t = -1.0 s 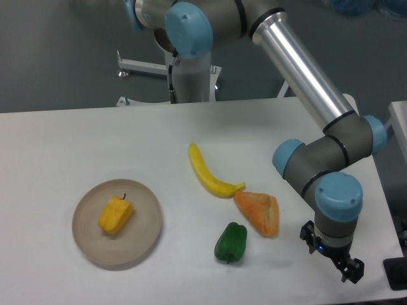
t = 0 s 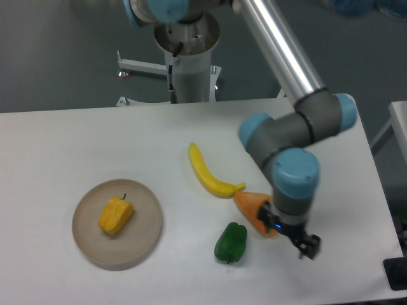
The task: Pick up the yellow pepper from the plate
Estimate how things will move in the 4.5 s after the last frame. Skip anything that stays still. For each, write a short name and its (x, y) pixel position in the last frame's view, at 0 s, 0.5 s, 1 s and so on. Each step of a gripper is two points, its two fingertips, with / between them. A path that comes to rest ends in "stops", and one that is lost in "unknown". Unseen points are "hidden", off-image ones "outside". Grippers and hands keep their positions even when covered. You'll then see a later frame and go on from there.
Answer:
yellow bell pepper: (116, 215) (116, 215) (116, 215) (116, 215) (116, 216) (116, 216) (116, 218) (158, 217) (211, 216) (252, 215)
gripper: (304, 256)/(274, 232) (222, 216)/(189, 200) (160, 208)/(127, 195) (139, 213)/(108, 199) (133, 212)/(103, 197) (129, 213)/(109, 203) (126, 213)/(111, 205) (147, 216)/(133, 207) (219, 217)/(203, 207) (274, 213)/(258, 203)

